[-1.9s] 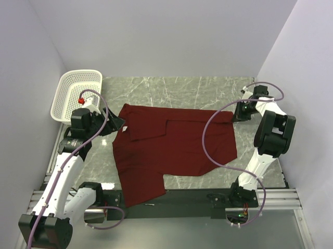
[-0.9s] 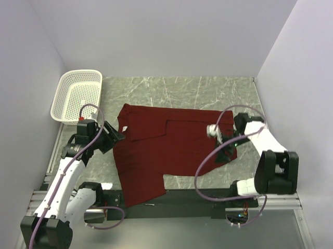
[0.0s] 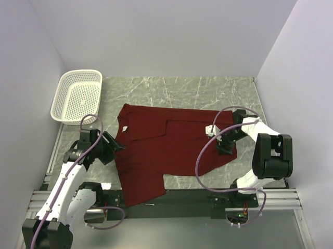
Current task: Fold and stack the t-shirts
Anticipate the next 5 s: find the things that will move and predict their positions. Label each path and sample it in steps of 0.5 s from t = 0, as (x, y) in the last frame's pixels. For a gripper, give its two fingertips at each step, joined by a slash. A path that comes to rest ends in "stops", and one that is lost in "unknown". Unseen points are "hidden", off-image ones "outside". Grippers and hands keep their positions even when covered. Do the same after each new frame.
robot's left gripper: (116, 156)/(124, 147) (116, 156)/(124, 147) (120, 159)/(127, 151) (119, 167)/(127, 158) (120, 176)/(127, 170) (124, 199)/(133, 194) (123, 213)/(133, 208) (124, 211)/(132, 207) (124, 208)/(131, 203) (122, 204)/(131, 199) (124, 200)/(130, 197)
robot's right gripper: (219, 154)/(218, 144) (219, 155)/(218, 147) (219, 150)/(219, 149) (219, 143)/(219, 143) (220, 142)/(220, 142) (219, 141)/(219, 141) (220, 141)/(220, 141) stops

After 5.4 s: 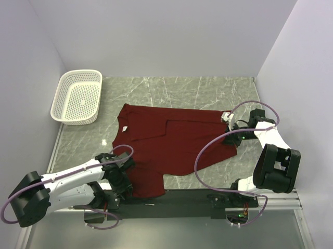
dark red t-shirt: (168, 145) (168, 144) (169, 143) (170, 139) (172, 134) (173, 132) (173, 132) (174, 131) (174, 132) stops
robot's left gripper: (125, 198)/(130, 195) (129, 195)/(129, 195) (131, 190)/(131, 190) (131, 160)/(131, 160) (124, 140)/(124, 140) (129, 129)/(129, 129) (128, 127)/(128, 127) (127, 125)/(127, 125) (126, 134)/(126, 134) (125, 148)/(125, 148) (129, 140)/(129, 140)
robot's right gripper: (222, 143)/(222, 143) (222, 143)/(222, 143) (223, 143)/(223, 143) (228, 137)/(228, 137) (229, 135)/(229, 135) (230, 132)/(230, 132) (230, 130)/(230, 130) (231, 129)/(231, 129) (236, 143)/(236, 143) (235, 154)/(235, 154) (233, 151)/(233, 151)

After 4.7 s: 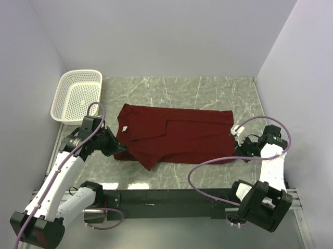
robot's left gripper: (125, 148)/(125, 148) (132, 131)/(132, 131) (133, 126)/(133, 126) (129, 123)/(129, 123) (130, 120)/(130, 120) (130, 116)/(130, 116) stops
robot's right gripper: (234, 155)/(234, 155) (233, 149)/(233, 149) (234, 144)/(234, 144) (235, 142)/(235, 142) (235, 142)/(235, 142) (235, 140)/(235, 140) (236, 138)/(236, 138) (237, 137)/(237, 137) (237, 136)/(237, 136) (235, 129)/(235, 129) (235, 129)/(235, 129)

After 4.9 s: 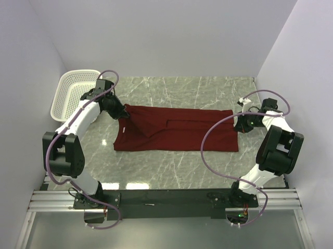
robot's left gripper: (128, 115)/(128, 115) (129, 115)/(129, 115) (131, 114)/(131, 114) (126, 124)/(126, 124) (123, 133)/(123, 133) (122, 140)/(122, 140) (127, 124)/(127, 124) (131, 118)/(131, 118) (132, 116)/(132, 116) (133, 111)/(133, 111) (133, 110)/(133, 110)
robot's right gripper: (234, 129)/(234, 129) (235, 133)/(235, 133) (237, 135)/(237, 135) (237, 141)/(237, 141) (236, 147)/(236, 147) (236, 150)/(236, 150) (238, 143)/(238, 143) (236, 137)/(236, 137) stops

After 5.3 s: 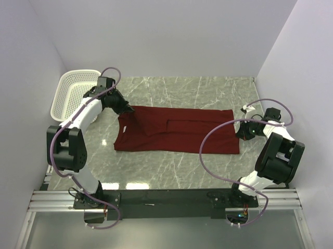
robot's left gripper: (133, 110)/(133, 110) (134, 108)/(134, 108) (135, 108)/(135, 108) (135, 105)/(135, 105) (135, 105)/(135, 105) (135, 105)/(135, 105) (134, 106)/(136, 104) (129, 101)/(138, 94) (94, 109)/(109, 101) (87, 130)/(103, 122) (88, 133)/(104, 126)
robot's right gripper: (236, 135)/(236, 135) (236, 135)/(236, 135) (236, 135)/(236, 135) (236, 135)/(236, 135) (236, 135)/(236, 135) (236, 135)/(236, 135) (234, 134)/(240, 131) (225, 130)/(232, 125) (174, 135)/(177, 123) (150, 128)/(153, 120) (149, 129)/(153, 122)

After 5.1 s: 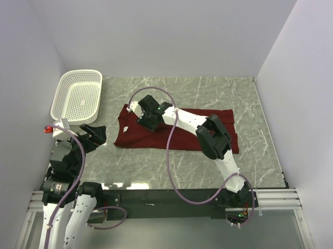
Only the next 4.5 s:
robot's left gripper: (88, 133)/(104, 126) (89, 134)/(104, 126) (89, 134)/(104, 126) (89, 134)/(104, 126) (89, 134)/(104, 126) (89, 134)/(104, 126) (89, 134)/(104, 126) (89, 134)/(105, 126) (110, 139)/(122, 132) (115, 135)/(124, 132)
robot's right gripper: (149, 129)/(153, 122) (150, 131)/(152, 128) (154, 122)/(154, 122) (154, 124)/(155, 122) (153, 126)/(155, 122) (155, 124)/(156, 122) (159, 120)/(160, 119) (169, 105)/(175, 99) (174, 132)/(177, 122) (194, 138)/(198, 130)

